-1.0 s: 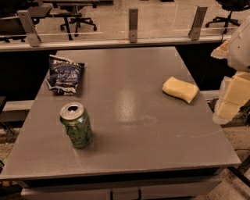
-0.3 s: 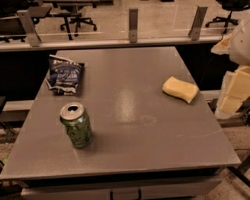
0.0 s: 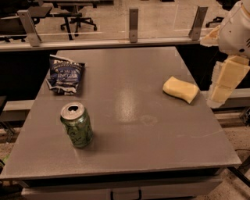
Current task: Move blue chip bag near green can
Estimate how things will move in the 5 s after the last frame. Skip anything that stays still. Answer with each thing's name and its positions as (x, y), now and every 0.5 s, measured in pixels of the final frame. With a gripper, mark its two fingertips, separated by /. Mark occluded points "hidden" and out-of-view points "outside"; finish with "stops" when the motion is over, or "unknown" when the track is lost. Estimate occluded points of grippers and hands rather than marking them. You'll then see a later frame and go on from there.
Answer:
robot gripper: (213, 105)/(202, 43) (187, 92)/(175, 33) (163, 87)/(148, 30) (142, 83)/(124, 32) (122, 81)/(104, 32) (105, 83)/(85, 38) (95, 87)/(76, 46) (86, 90)/(69, 53) (80, 91)/(63, 55) (76, 89)/(64, 64) (74, 84)/(66, 69)

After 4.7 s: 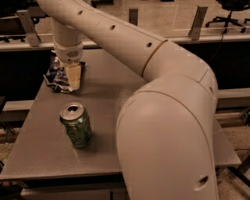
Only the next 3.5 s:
blue chip bag: (64, 73) (64, 72) (68, 72) (73, 74) (78, 82) (82, 89) (90, 104) (96, 116)
green soda can: (77, 125) (77, 125) (77, 125) (77, 125) (77, 125) (77, 125) (84, 162) (91, 198)
robot gripper: (75, 88)/(64, 67) (73, 82)/(67, 70) (77, 78)/(72, 70) (84, 77)/(79, 70) (90, 85)/(85, 75) (95, 93)/(90, 82) (105, 102)/(84, 74) (113, 108)/(77, 64)

